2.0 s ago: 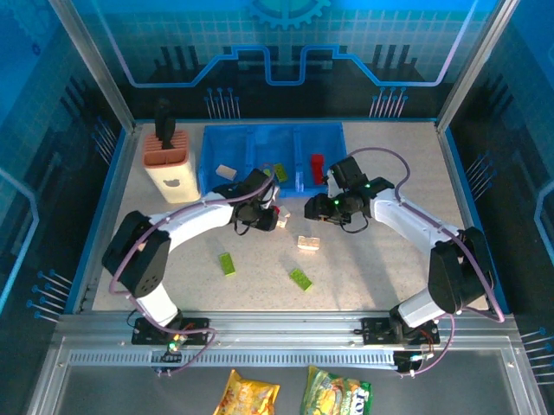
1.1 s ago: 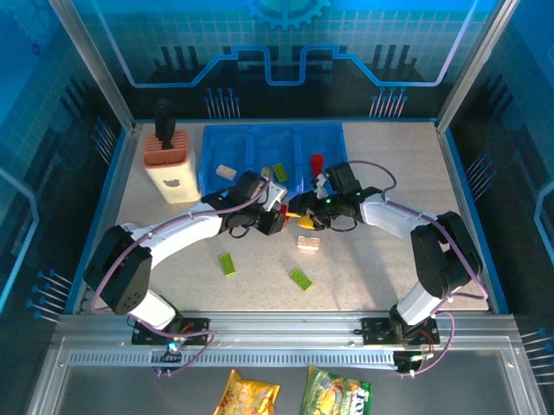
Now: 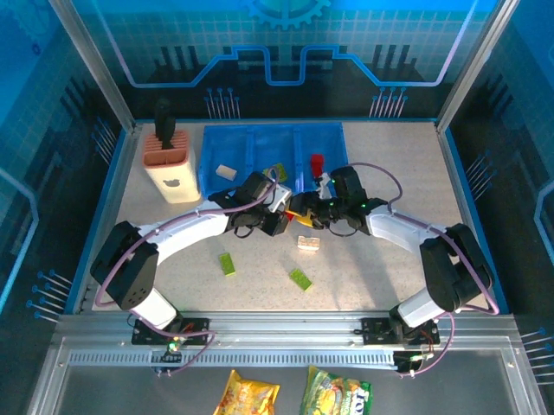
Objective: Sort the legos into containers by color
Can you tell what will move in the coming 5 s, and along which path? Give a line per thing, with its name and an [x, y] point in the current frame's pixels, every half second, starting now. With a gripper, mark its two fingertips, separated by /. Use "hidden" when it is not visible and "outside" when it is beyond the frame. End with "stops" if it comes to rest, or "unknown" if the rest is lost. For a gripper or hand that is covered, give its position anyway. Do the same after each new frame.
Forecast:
red lego brick: [288, 214] hidden [305, 190] [317, 184] [329, 178] [335, 174] hidden [335, 173] stops
green lego brick: [227, 264] [227, 264] [227, 264] [227, 264] [227, 264] [228, 264] [235, 254] [251, 215] [267, 179] hidden hidden
robot's left gripper: [280, 222]/[285, 225] [281, 221]/[288, 226] [257, 220]/[272, 225] [220, 248]/[241, 247] [216, 262]/[238, 260] [222, 266]/[236, 265] [229, 258]/[238, 257] [245, 218]/[255, 218] [260, 173]/[269, 173] [266, 153]/[275, 153] [265, 154]/[277, 154]
robot's right gripper: [287, 209]/[296, 218] [285, 214]/[291, 219] [302, 186]/[310, 189] [317, 169]/[326, 169] [320, 168]/[333, 166] [320, 160]/[335, 158] [327, 188]/[344, 187] [330, 221]/[346, 220] [331, 228]/[347, 228] [332, 231]/[347, 231] [330, 233]/[346, 232]

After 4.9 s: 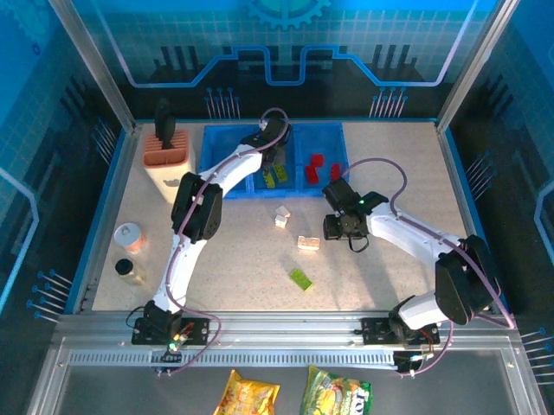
small white lego brick: [280, 221] [280, 221] [280, 221] [280, 221] [280, 221] [281, 221] [277, 217] [250, 195] [231, 171] [231, 160] [232, 162]
robot's left gripper: [265, 155]/[276, 155] [266, 152]/[278, 152] [266, 171]/[279, 171] [270, 213]/[286, 216] [271, 221]/[288, 224] [277, 219]/[287, 221] [273, 215]/[282, 218] [244, 191]/[254, 191] [223, 165]/[234, 164] [225, 153]/[235, 152] [225, 163]/[237, 161]
robot's right gripper: [331, 233]/[346, 232] [326, 233]/[342, 232] [320, 239]/[335, 237] [319, 240]/[334, 238] [319, 240]/[335, 238] [322, 239]/[337, 237] [322, 240]/[338, 238] [322, 240]/[338, 238] [322, 240]/[338, 238] [323, 238]/[338, 236] [323, 236]/[339, 234]

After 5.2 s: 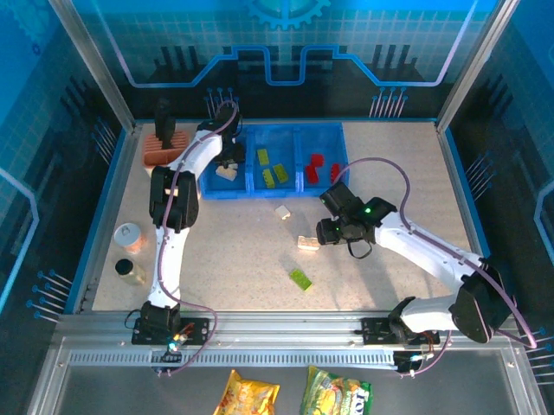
long white lego brick: [308, 243] [308, 243] [308, 243] [308, 243] [308, 243] hidden hidden hidden hidden [232, 191] [228, 177]
robot's left gripper: [225, 162]/[238, 161] [223, 147]/[237, 145] [257, 182]/[274, 183] [278, 212]/[308, 215] [291, 229]/[321, 232] [292, 243]/[320, 249] [295, 243]/[316, 247] [289, 237]/[310, 240] [259, 213]/[278, 214] [220, 189]/[240, 187] [218, 174]/[236, 173]
robot's right gripper: [324, 235]/[339, 233] [328, 237]/[343, 234] [331, 238]/[347, 235] [335, 238]/[351, 236] [342, 236]/[358, 234] [345, 236]/[362, 234] [345, 236]/[362, 234] [345, 235]/[362, 233] [341, 235]/[358, 233] stops

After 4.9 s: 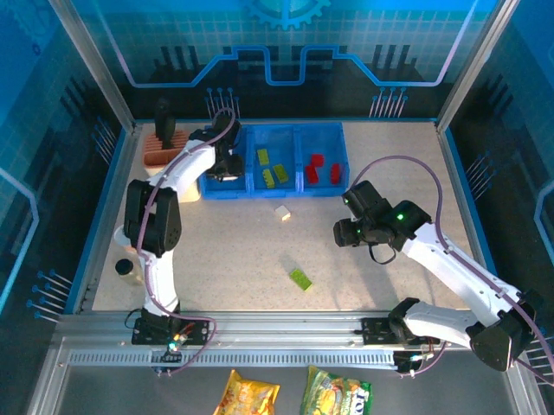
robot's left gripper: [218, 174]/[236, 173] [216, 178]/[236, 177] [214, 174]/[235, 173] [241, 185]/[261, 186] [265, 198]/[281, 206] [274, 198]/[289, 208] [276, 204]/[290, 215] [276, 207]/[288, 217] [278, 208]/[288, 217] [274, 210]/[284, 217] [250, 211]/[263, 214]

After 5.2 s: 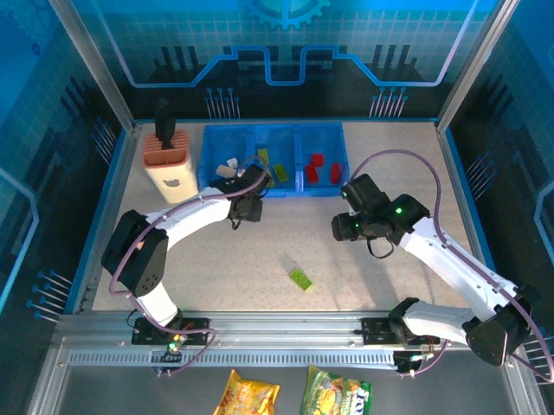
green lego brick: [300, 279] [300, 279] [300, 279] [300, 279] [300, 279] [300, 279] [300, 279] [300, 279] [301, 279] [300, 269] [287, 225]
robot's left gripper: [239, 210]/[253, 212] [220, 179]/[233, 179] [221, 174]/[234, 174] [219, 174]/[235, 175] [218, 172]/[234, 172] [212, 179]/[229, 179] [197, 189]/[215, 189] stops
robot's right gripper: [339, 229]/[355, 227] [338, 229]/[355, 226] [339, 228]/[356, 226] [340, 228]/[356, 225] [338, 229]/[354, 227] [315, 251]/[330, 245] [292, 273]/[305, 264] [291, 280]/[304, 270] [295, 283]/[304, 276] [296, 275]/[305, 269] [282, 225]/[292, 223]

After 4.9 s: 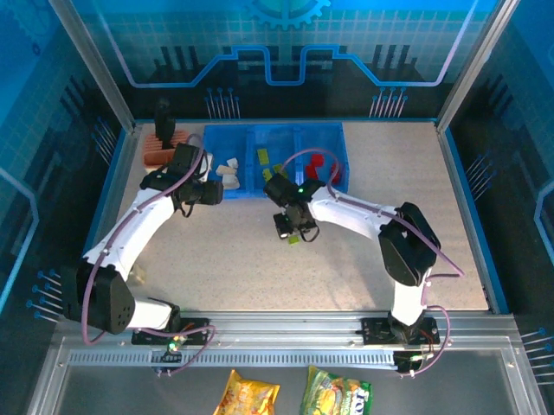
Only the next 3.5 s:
green lego brick: [291, 233] [279, 195] [278, 176] hidden hidden [280, 160] stops
robot's left gripper: [199, 191]/[216, 193] [201, 190]/[219, 192] [201, 189]/[218, 191] [200, 191]/[218, 192] [196, 193]/[222, 194] [185, 208]/[217, 204] [174, 217]/[206, 217] [177, 201]/[208, 202]
robot's right gripper: [286, 234]/[295, 231] [272, 191]/[281, 189] [272, 169]/[280, 166] [271, 158]/[282, 155] [271, 161]/[285, 157] [293, 183]/[322, 175] [369, 210]/[401, 210] [373, 199]/[403, 202]

